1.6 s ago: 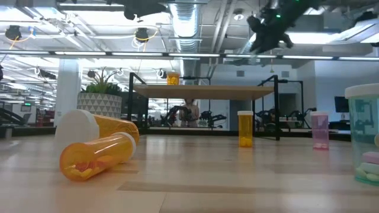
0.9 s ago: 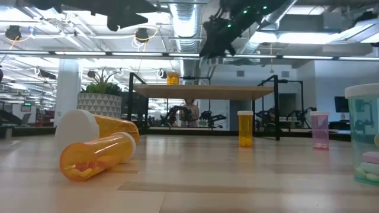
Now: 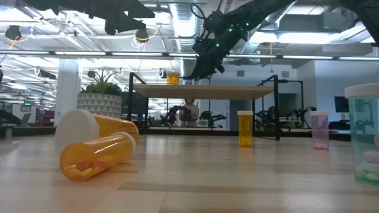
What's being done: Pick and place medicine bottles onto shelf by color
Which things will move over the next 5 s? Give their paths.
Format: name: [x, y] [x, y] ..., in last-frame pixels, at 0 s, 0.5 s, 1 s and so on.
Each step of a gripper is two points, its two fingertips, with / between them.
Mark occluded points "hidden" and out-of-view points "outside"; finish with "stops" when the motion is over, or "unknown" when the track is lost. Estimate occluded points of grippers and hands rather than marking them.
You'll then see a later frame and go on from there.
robot's left gripper: [146, 26]/[154, 17] [146, 26]/[154, 17] [146, 27]/[154, 18] [150, 25]/[156, 13] [164, 40]/[168, 26] [165, 46]/[169, 25] [106, 77]/[105, 63] [80, 97]/[43, 117] [70, 120]/[71, 118] [68, 154]/[81, 160] [81, 149]/[101, 152]
robot's right gripper: [191, 79]/[195, 81] [190, 80]/[194, 83] [193, 77]/[199, 80] [215, 58]/[220, 62] [238, 43]/[242, 51] [241, 31]/[242, 40] outside/[249, 14] outside/[251, 8] outside/[252, 5] stops

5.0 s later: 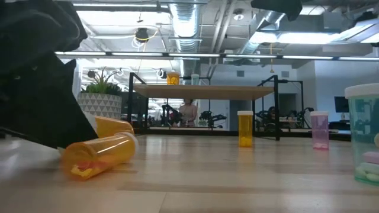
large orange pill bottle: [93, 135] [113, 79] [134, 22] hidden hidden hidden hidden hidden hidden hidden [178, 23]
robot's left gripper: [81, 149]/[101, 152] [80, 150]/[90, 154] [100, 53]/[100, 43] outside outside outside outside outside outside outside [175, 25]/[184, 21]
robot's right gripper: outside/[252, 5] outside/[251, 6] outside/[251, 2] outside outside outside outside outside outside/[179, 3] outside outside

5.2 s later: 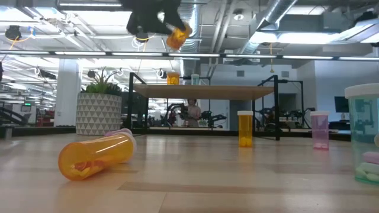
large orange pill bottle: [179, 36] [140, 108] [140, 132] [151, 138] [149, 136] [147, 135] [149, 134] [150, 134] stops
slim orange pill bottle: [97, 156] [97, 156] [96, 161] [95, 166] stops
robot's left gripper: [174, 35]/[184, 30] [170, 52]/[180, 47] [163, 3]/outside [141, 49]/[124, 34] [177, 96]/[165, 105] [142, 107]/[132, 124] [120, 99]/[117, 111] [114, 100]/[123, 103] [123, 77]/[128, 67] [126, 101]/[129, 89] [130, 109]/[136, 99]

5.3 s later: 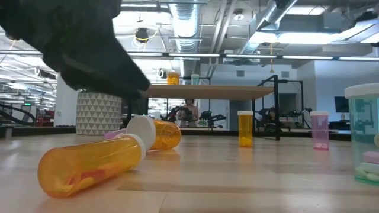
large orange pill bottle: [153, 134] [168, 134] [183, 135] [195, 135] [205, 135] [169, 135] [65, 134] [12, 133] stops
robot's left gripper: [139, 98]/[146, 90] [131, 137]/[141, 136] [150, 122]/[162, 120] [167, 111]/[181, 107] [210, 98]/[228, 100] [206, 122]/[221, 127] [148, 67]/[148, 66] [43, 59]/[33, 55] outside outside outside

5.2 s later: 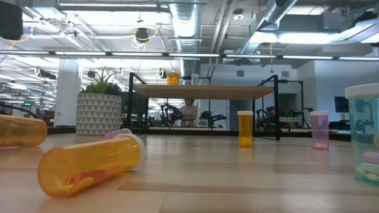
large orange pill bottle: [11, 131] [9, 131] [15, 131] [24, 131] [34, 131] [45, 132] [54, 132] [57, 132] [72, 133] [84, 134] [84, 134]
robot's left gripper: outside outside outside outside [9, 91]/[6, 93] [40, 94]/[42, 99] [39, 105]/[40, 108] [48, 131]/[51, 130] [75, 129]/[77, 123] [83, 119]/[80, 109] [64, 114]/[65, 109]
robot's right gripper: outside outside outside outside outside outside outside/[235, 4] outside/[230, 10] outside/[228, 9] [191, 21]/[185, 23] [153, 82]/[142, 74]

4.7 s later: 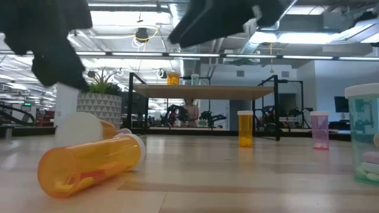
large orange pill bottle: [86, 134] [83, 134] [103, 133] [116, 133] [123, 130] [137, 119] [153, 56] [162, 28] [168, 10] stops
robot's left gripper: [89, 91]/[84, 75] [65, 131]/[65, 128] [111, 137]/[111, 134] [115, 133]/[116, 129] [117, 131]/[117, 127] [115, 87]/[114, 77] [107, 19]/[104, 0] [138, 10]/outside [156, 7]/outside outside [175, 2]/outside
robot's right gripper: [178, 46]/[170, 44] [141, 95]/[129, 84] [150, 126]/[134, 111] [145, 130]/[127, 115] [146, 152]/[129, 137] [158, 130]/[150, 123] [163, 63]/[160, 66] [170, 17]/[171, 26] stops

